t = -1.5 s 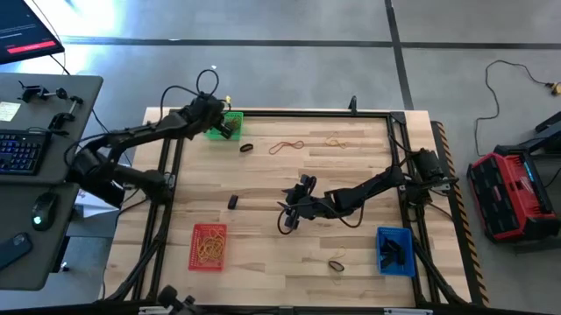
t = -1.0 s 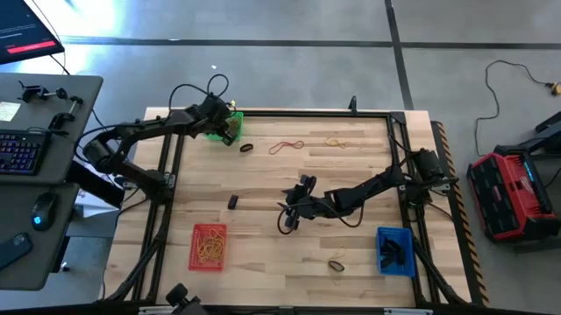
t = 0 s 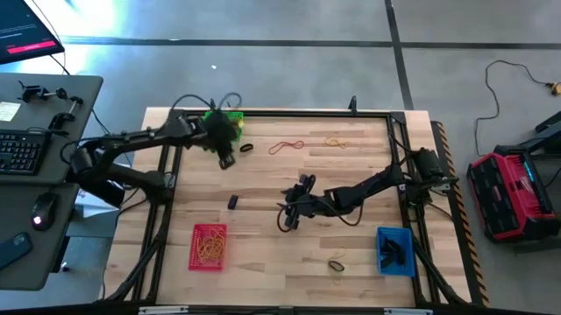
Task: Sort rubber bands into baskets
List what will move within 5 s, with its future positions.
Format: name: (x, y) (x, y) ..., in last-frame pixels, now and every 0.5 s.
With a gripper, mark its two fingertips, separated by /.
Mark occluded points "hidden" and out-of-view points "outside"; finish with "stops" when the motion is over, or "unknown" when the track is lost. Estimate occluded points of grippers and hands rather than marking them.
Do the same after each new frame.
black rubber band: (246, 148) hidden hidden hidden (283, 186) (290, 197) (293, 203) (293, 204) (295, 204) (296, 205) hidden
robot's left gripper: (232, 145)/(233, 149) (242, 148)/(245, 154) (243, 146)/(247, 154) (247, 150)/(248, 151) (265, 170)/(265, 170) (284, 199)/(284, 199) (289, 201)/(289, 202) (289, 202)/(289, 202) (290, 203)/(290, 203) (290, 204)/(290, 204) (290, 203)/(289, 211)
robot's right gripper: (278, 203)/(281, 193) (277, 202)/(281, 192) (277, 202)/(281, 192) (278, 203)/(281, 193) (283, 208)/(287, 197) (294, 209)/(298, 198) (294, 208)/(294, 207) (299, 211)/(300, 208) (296, 211)/(299, 199) (297, 204)/(297, 203) (328, 214)/(328, 213)

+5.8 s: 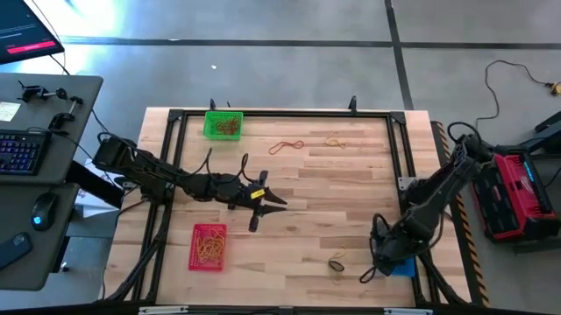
yellow rubber band: (337, 257) (337, 257) (337, 257) hidden hidden hidden hidden (307, 214) (301, 214) (298, 214) (272, 216)
robot's left gripper: (287, 205)/(286, 209) (287, 208)/(286, 212) (285, 215)/(284, 220) (284, 219)/(283, 223) (283, 222)/(282, 227) (283, 223)/(281, 227) (282, 223)/(280, 227) (286, 211)/(286, 221) (297, 208)/(298, 219) (297, 213)/(298, 215) (281, 206)/(281, 206)
robot's right gripper: (395, 258)/(395, 258) (393, 256)/(397, 251) (352, 246)/(354, 234) (343, 253)/(341, 241) (343, 257)/(340, 246) (341, 249)/(341, 248) (328, 224)/(328, 224) (309, 211)/(309, 211) (302, 211)/(302, 211) (301, 211)/(301, 211) (301, 213)/(304, 203)

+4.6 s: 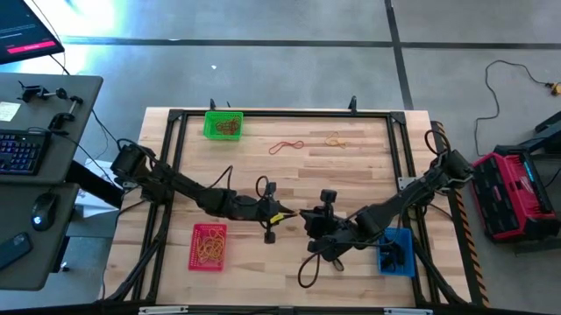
yellow rubber band: (298, 214) (266, 217) (233, 223) (219, 233) (217, 239) (218, 242) (217, 242) (208, 238) (212, 243) (213, 248) (214, 250)
robot's left gripper: (297, 214)/(297, 214) (272, 211)/(272, 211) (229, 219)/(229, 219) (217, 237)/(217, 237) (206, 243)/(206, 243) (198, 246)/(198, 246) (193, 240)/(193, 240) (194, 236)/(194, 236) (204, 243)/(204, 243) (207, 248)/(206, 253) (222, 244)/(221, 252)
robot's right gripper: (301, 211)/(301, 210) (303, 211)/(306, 200) stops

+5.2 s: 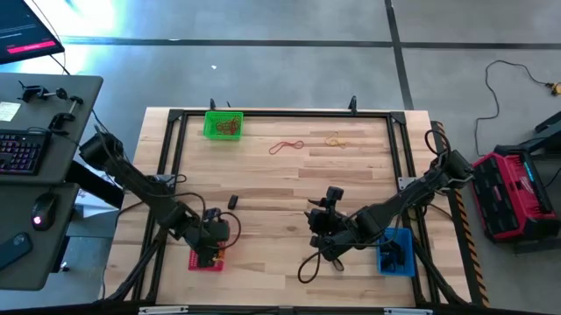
robot's left gripper: (226, 240)/(225, 249) (229, 244)/(227, 252) (228, 247)/(226, 255) (222, 254)/(222, 255) (205, 246)/(205, 246) (208, 243)/(208, 247) (213, 233)/(214, 242) (227, 206)/(231, 213) (229, 191)/(235, 199) (230, 197)/(236, 206) (230, 202)/(233, 207)
robot's right gripper: (305, 211)/(309, 200) (306, 211)/(309, 201) (306, 211)/(309, 201) (306, 211)/(309, 201) (306, 211)/(309, 201) (306, 211)/(309, 201) (307, 210)/(310, 200) (306, 200)/(306, 199) stops

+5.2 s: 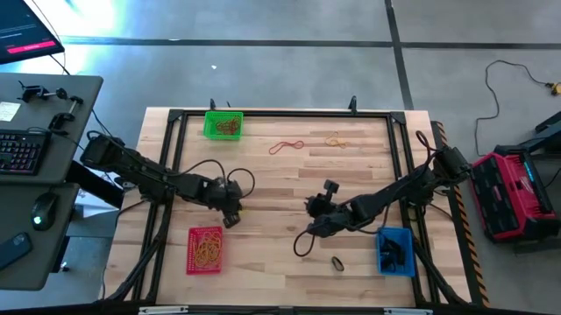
wide black rubber band: hidden hidden hidden (284, 199) (285, 201) (289, 208) (296, 217) (304, 226) (305, 228) hidden hidden
robot's left gripper: (237, 205)/(237, 206) (273, 199)/(273, 199) (279, 195)/(279, 195) (286, 198)/(286, 198) (286, 200)/(286, 200) (282, 215)/(281, 223) stops
robot's right gripper: (305, 202)/(306, 199) (287, 208)/(289, 202) (280, 201)/(285, 191) (282, 199)/(285, 193) (284, 198)/(285, 197) (285, 197)/(285, 196) (308, 213)/(308, 212) (348, 238)/(349, 237) (311, 235)/(314, 229) (302, 228)/(309, 221) (302, 228)/(304, 225)

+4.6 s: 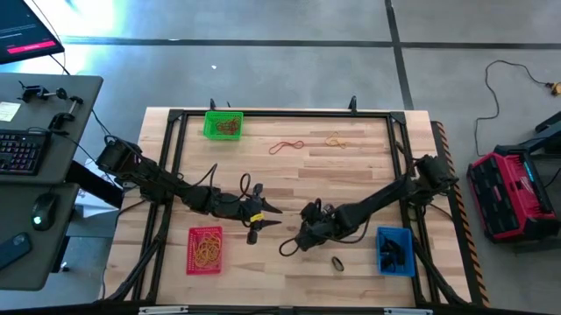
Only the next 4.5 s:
robot's right gripper: (301, 230)/(308, 223) (303, 227)/(303, 226) (332, 232)/(332, 232) (384, 243)/(384, 243) (391, 252)/(391, 252) (389, 254)/(393, 251) (370, 221)/(377, 213) (339, 181)/(343, 175) (333, 154)/(336, 149) (334, 149)/(340, 141)

